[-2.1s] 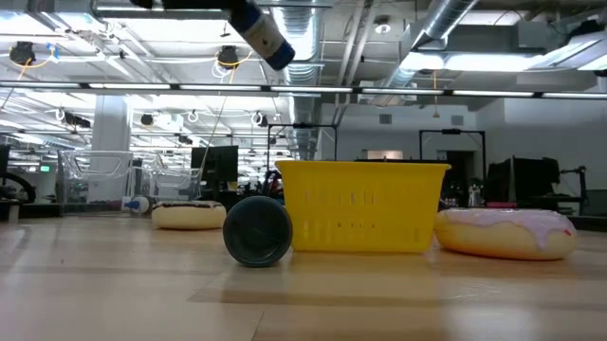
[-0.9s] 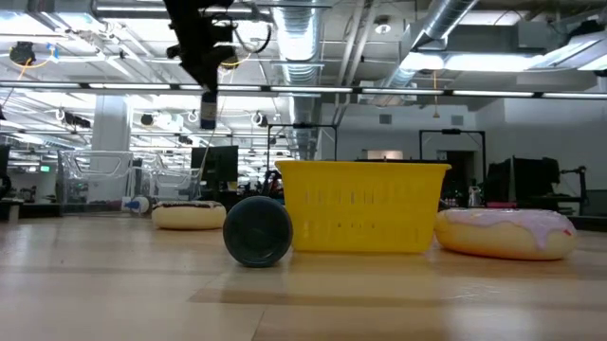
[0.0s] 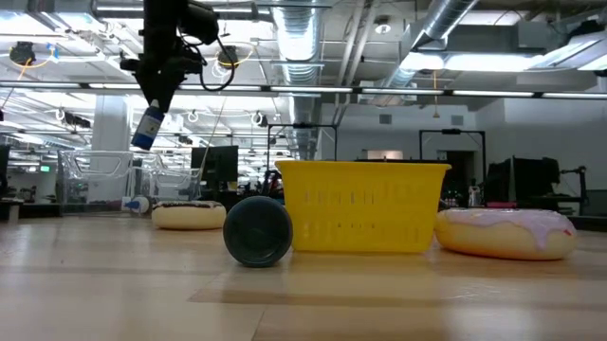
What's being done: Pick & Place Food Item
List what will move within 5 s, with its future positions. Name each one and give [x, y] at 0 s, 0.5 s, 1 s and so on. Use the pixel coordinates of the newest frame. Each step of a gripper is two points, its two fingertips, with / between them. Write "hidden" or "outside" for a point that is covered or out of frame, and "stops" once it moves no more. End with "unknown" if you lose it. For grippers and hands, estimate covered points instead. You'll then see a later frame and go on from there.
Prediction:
blue bottle with white label: [148, 126] [123, 149] [118, 159] [118, 191] [115, 203] stops
robot's left gripper: [156, 112]/[162, 113] [139, 136]/[145, 139] [137, 147]/[142, 149] [137, 146]/[144, 149] [177, 102]/[180, 94] [181, 88]/[171, 73] [210, 125]/[179, 100] [250, 167]/[220, 146] [262, 193]/[232, 174] [277, 201]/[249, 182] [230, 225]/[188, 206]

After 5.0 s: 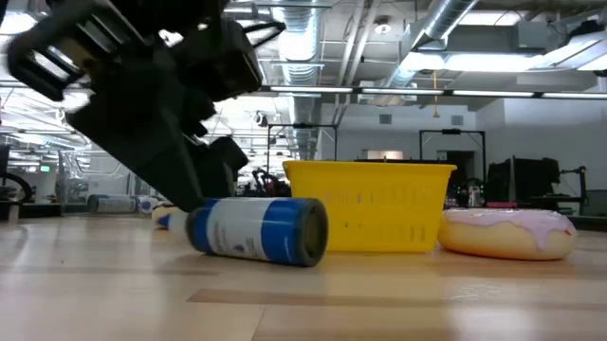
blue bottle with white label: [249, 230] [240, 233] [251, 231] [221, 168] [232, 114] [209, 107] [147, 147] [135, 171] [134, 179] [134, 185] [134, 185]
robot's left gripper: [230, 225]/[188, 206] [199, 244]/[149, 232] [183, 247]/[161, 244] [166, 181]/[143, 172] [207, 92]/[204, 91] [182, 99]/[184, 100] [119, 128]/[119, 130] [121, 145]/[118, 147] [123, 144]/[116, 148] [149, 122]/[144, 123] [217, 77]/[203, 69]

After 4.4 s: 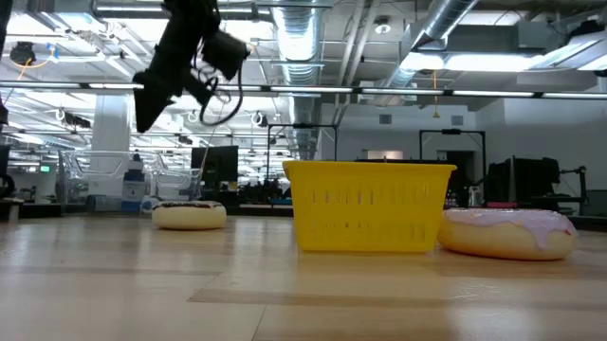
chocolate-frosted donut: [189, 215] [189, 215] [189, 215] [189, 215] [189, 215] [189, 215] [189, 215] [189, 215] [190, 215] [228, 173] [282, 123]
robot's left gripper: [143, 129]/[138, 131] [201, 90]/[190, 84] [212, 110]/[194, 109] [212, 157]/[199, 153] [208, 183]/[193, 182] [210, 196]/[196, 197] [210, 199]/[196, 199] [206, 213]/[191, 215] [205, 214]/[196, 215] [230, 188]/[225, 187] [288, 111]/[283, 106]

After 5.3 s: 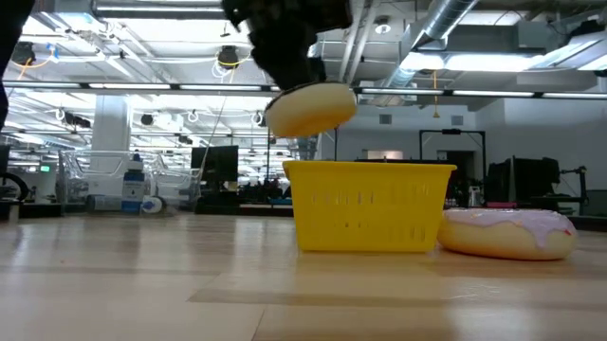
chocolate-frosted donut: [310, 109] [343, 123] [354, 150] [353, 191] [353, 197] [351, 214] hidden hidden hidden hidden hidden
robot's left gripper: [318, 121]/[312, 116] [347, 135]/[343, 129] [357, 156]/[353, 150] [345, 187]/[340, 183] [344, 192]/[339, 189] [346, 192]/[336, 186] [332, 101]/[322, 92] outside outside outside outside
robot's right gripper: outside outside outside outside outside outside outside outside/[573, 64] [498, 143]/[500, 152] [504, 155]/[509, 171] [513, 220]/[514, 221]

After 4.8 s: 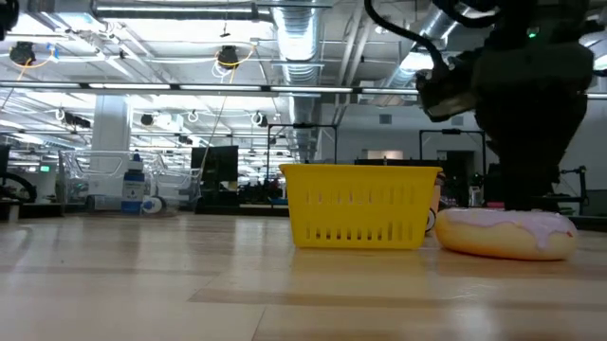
pink-frosted donut: [506, 234] [507, 234] [507, 235] [507, 235] [505, 233] [498, 217] [462, 125] [403, 119] [339, 134] [339, 151] [342, 161]
yellow plastic basket: [360, 206] [360, 206] [360, 206] [360, 206] [360, 206] [360, 206] [341, 206] stops
robot's right gripper: [518, 217]/[519, 218] [496, 217]/[500, 219] [493, 218]/[496, 220] [494, 220]/[496, 221] [500, 251]/[499, 247] [486, 222]/[486, 223] [455, 129]/[458, 137] [370, 110]/[373, 117] [341, 143]/[345, 149] [339, 157]/[343, 161] [342, 165]/[346, 168]

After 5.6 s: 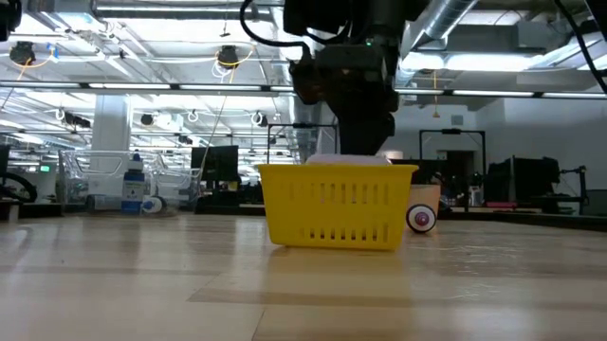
pale yellow donut: hidden hidden hidden hidden hidden hidden hidden hidden hidden [342, 172] [338, 136]
robot's right gripper: [348, 175]/[352, 178] [342, 178]/[348, 182] [345, 173]/[352, 179] [386, 117]/[392, 120] [405, 160]/[415, 158] [364, 152]/[377, 159] [361, 182]/[376, 187] [359, 211]/[372, 211] [357, 229]/[369, 227] [346, 183]/[350, 184] [348, 110]/[352, 116]

